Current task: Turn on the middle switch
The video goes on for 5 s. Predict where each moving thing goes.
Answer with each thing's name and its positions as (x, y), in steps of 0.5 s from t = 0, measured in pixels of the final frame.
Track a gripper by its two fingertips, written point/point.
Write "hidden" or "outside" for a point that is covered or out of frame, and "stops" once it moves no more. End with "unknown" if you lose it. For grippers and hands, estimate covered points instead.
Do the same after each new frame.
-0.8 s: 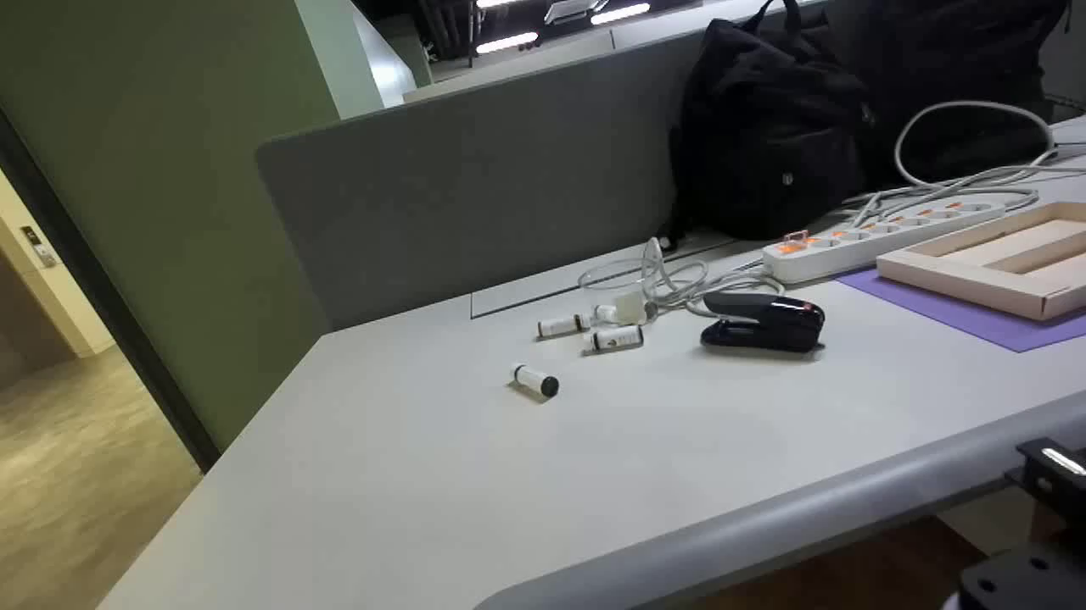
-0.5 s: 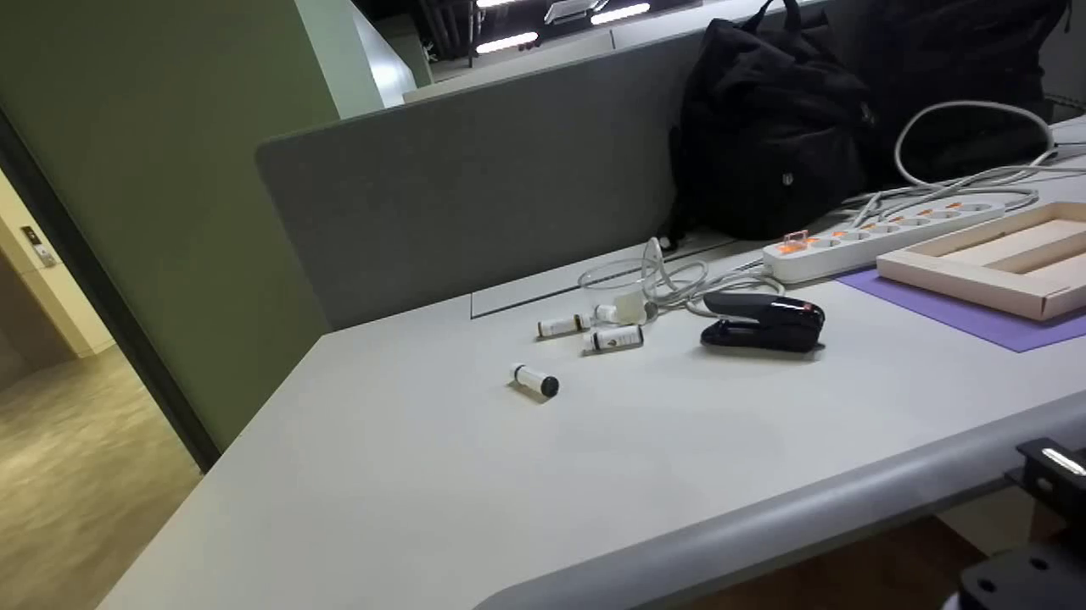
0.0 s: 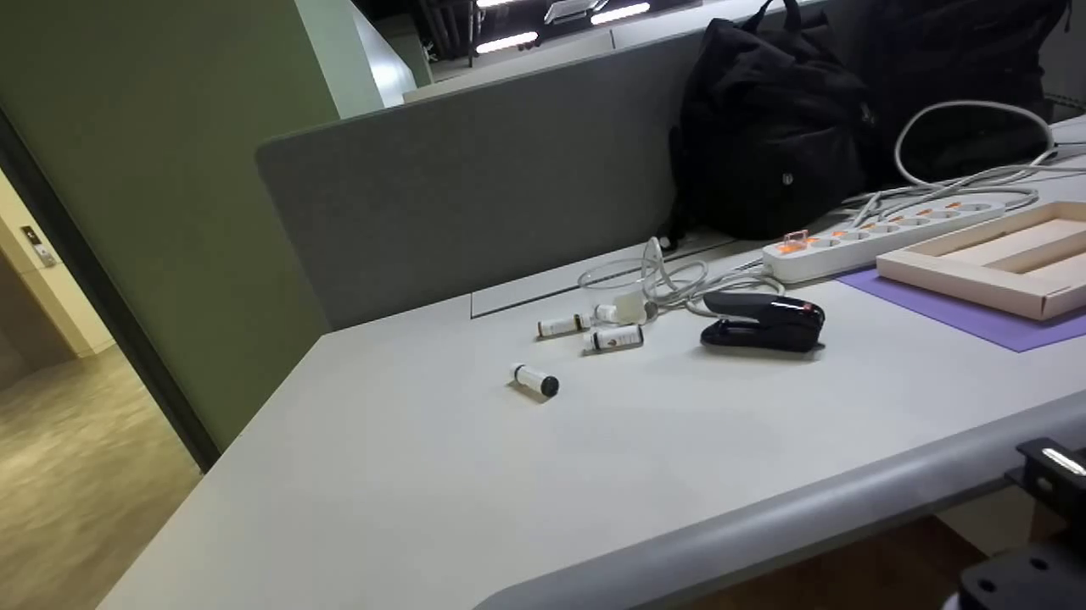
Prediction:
black robot gripper: outside outside outside (850, 73)/(916, 51) (838, 150)/(884, 135) (832, 190)/(853, 184) (849, 199)/(860, 196) (869, 204)/(876, 202) (875, 215)/(883, 213) (878, 224)/(886, 223) (879, 225)/(887, 223)

